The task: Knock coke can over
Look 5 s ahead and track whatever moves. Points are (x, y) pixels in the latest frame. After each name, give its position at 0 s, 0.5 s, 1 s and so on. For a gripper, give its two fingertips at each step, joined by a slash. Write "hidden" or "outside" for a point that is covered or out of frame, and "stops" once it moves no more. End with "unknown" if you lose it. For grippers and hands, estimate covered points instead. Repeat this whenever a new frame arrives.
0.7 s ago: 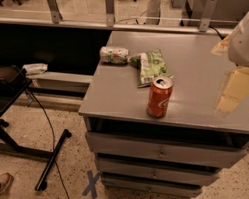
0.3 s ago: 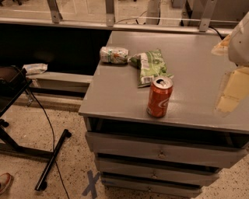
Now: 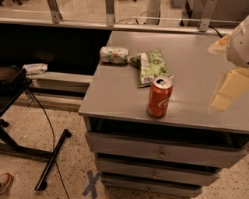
red coke can: (160, 97) (160, 97) (160, 97) (160, 97) (160, 97) (160, 97) (159, 98) (159, 92) (164, 79) (161, 75) (142, 92)
robot gripper: (212, 112)/(209, 50) (197, 108)/(201, 52) (182, 104)/(192, 55) (175, 106)/(185, 61) (167, 108)/(176, 65) (156, 107)/(164, 69) (146, 99)/(152, 76) (145, 91)/(150, 72) (146, 80)/(149, 64) (141, 80)/(142, 65) (123, 105)/(125, 88)

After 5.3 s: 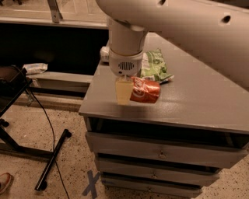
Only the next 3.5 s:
red coke can: (140, 90) (138, 92) (138, 93) (137, 93) (136, 93) (136, 94) stops
robot gripper: (123, 104)/(125, 87) (122, 107)/(124, 89) (124, 107)/(125, 90) (123, 108)/(125, 89) (122, 110)/(125, 86) (125, 112)/(129, 79) (128, 113)/(132, 72) (155, 99)/(149, 54)

